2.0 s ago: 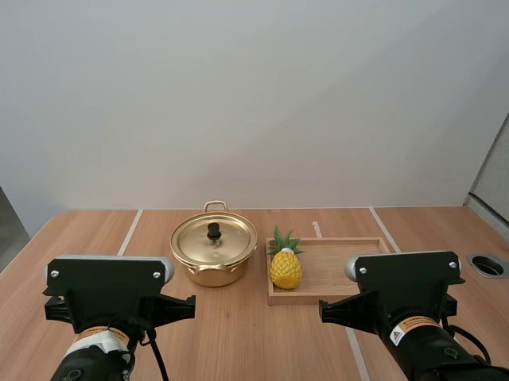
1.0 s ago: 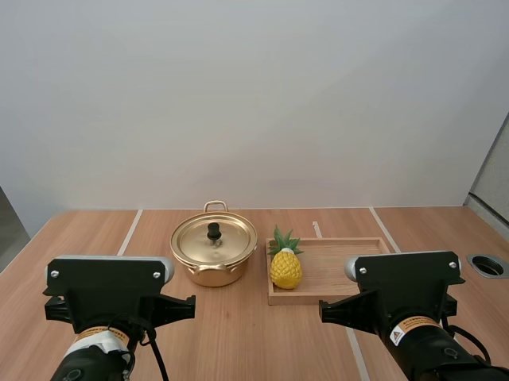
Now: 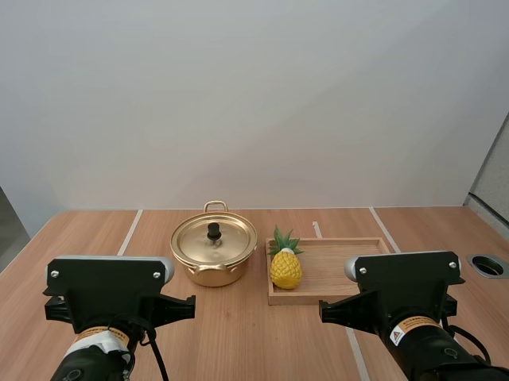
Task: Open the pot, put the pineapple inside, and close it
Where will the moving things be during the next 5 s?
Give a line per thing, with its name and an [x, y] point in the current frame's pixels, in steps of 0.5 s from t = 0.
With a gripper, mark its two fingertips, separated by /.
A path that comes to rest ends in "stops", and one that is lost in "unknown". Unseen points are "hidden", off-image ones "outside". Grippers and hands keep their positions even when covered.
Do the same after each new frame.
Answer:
left gripper: [134, 259]/[142, 259] [134, 259]/[142, 259] [134, 259]/[142, 259] [130, 235]/[138, 235] [126, 207]/[133, 208] [90, 126]/[100, 128] outside outside [125, 21]/[133, 22] [145, 62]/[153, 64] [165, 110]/[173, 112]
right gripper: [367, 260]/[375, 260] [367, 260]/[375, 260] [367, 260]/[375, 260] [367, 244]/[374, 244] [369, 219]/[376, 218] [395, 139]/[403, 138] [427, 42]/[438, 41] [429, 7]/[439, 6] [404, 44]/[413, 44] [383, 86]/[392, 86] [365, 110]/[374, 110]

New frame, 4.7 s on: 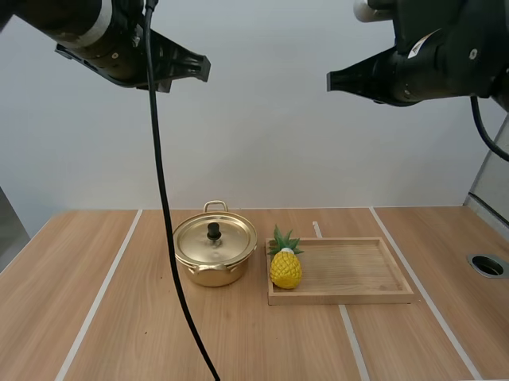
left gripper: [158, 90]/[166, 91] [168, 116]/[176, 118] [171, 123]/[179, 125] [172, 127]/[180, 129] [174, 138]/[182, 141] [168, 143]/[194, 149] [163, 151]/[205, 159] [171, 174]/[210, 180] [178, 198]/[213, 202] [199, 226]/[232, 232] [196, 224]/[227, 232]
right gripper: [376, 98]/[385, 98] [363, 111]/[372, 111] [362, 113]/[371, 113] [362, 113]/[371, 113] [362, 113]/[371, 113] [362, 114]/[371, 114] [362, 116]/[370, 116] [360, 121]/[369, 121] [357, 125]/[366, 125] stops

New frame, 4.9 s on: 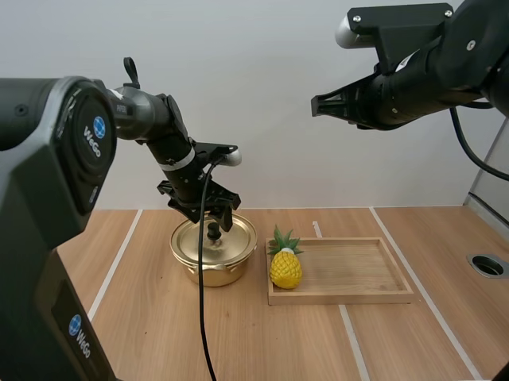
gold pot lid with black knob: [214, 239] [214, 239] [214, 239] [214, 239] [214, 239] [214, 237] [218, 172] [195, 64] [179, 10] [172, 0] [171, 0]
left gripper: [196, 223]/[227, 232] [196, 225]/[227, 234] [196, 225]/[227, 233] [199, 228]/[225, 235] [208, 235]/[218, 238] [208, 233]/[218, 236] [212, 171]/[222, 172] [186, 64]/[199, 65] outside outside outside
right gripper: [359, 128]/[367, 128] [359, 129]/[367, 129] [359, 129]/[367, 129] [359, 129]/[367, 129] [359, 129]/[367, 129] [359, 129]/[367, 129] [347, 128]/[357, 132] [346, 129]/[357, 133] [338, 133]/[350, 137] [326, 147]/[341, 148] [319, 169]/[338, 167]

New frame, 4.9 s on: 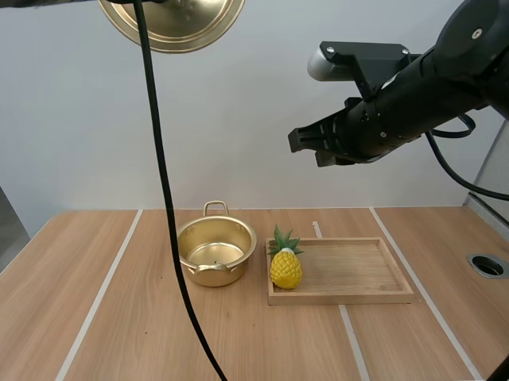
right gripper: [320, 167]/[338, 165] [317, 177]/[337, 174] [305, 182]/[325, 179] [292, 196]/[328, 191] [284, 226]/[323, 222] [281, 252]/[317, 249] [270, 262]/[305, 259] [272, 270]/[306, 266] [273, 276]/[306, 271] [269, 274]/[303, 268] [266, 273]/[301, 266]

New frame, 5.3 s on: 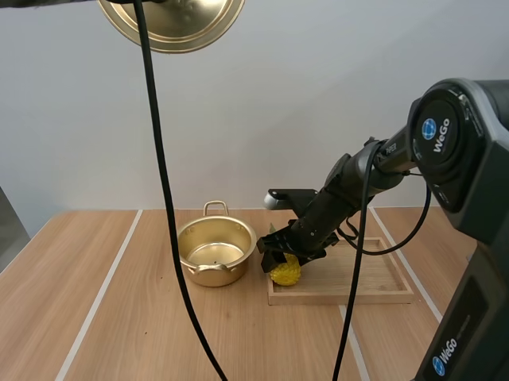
toy pineapple: [283, 258] [289, 204] [297, 142] [291, 121] [270, 134] [240, 161] [215, 192] [217, 212] [219, 233] [218, 244] [215, 244]
right gripper: [266, 272]/[301, 266] [274, 227]/[305, 219] [286, 176]/[311, 165] [279, 160]/[304, 149] [264, 171]/[285, 158] [240, 195]/[255, 179] [217, 223]/[227, 205] [215, 239]/[227, 221] [214, 256]/[226, 238] [210, 265]/[224, 248] [207, 265]/[221, 249]

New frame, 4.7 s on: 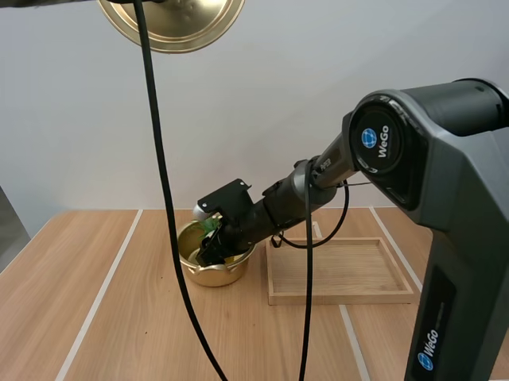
gold pot lid with black knob: [171, 0] [171, 0] [171, 0] [171, 0] [171, 0] [171, 0] [171, 0] [171, 0] [178, 11] [192, 44] [208, 121]
left gripper: outside outside outside outside outside outside outside outside outside [181, 43]/[196, 44] [200, 119]/[212, 121]
right gripper: [208, 265]/[222, 248] [206, 265]/[220, 249] [204, 266]/[222, 246] [207, 238]/[208, 213] [210, 199]/[200, 169] [270, 146]/[264, 115] [331, 62]/[362, 62] [375, 61]/[423, 60] [392, 72]/[446, 71] [392, 86]/[445, 86] [395, 83]/[449, 82]

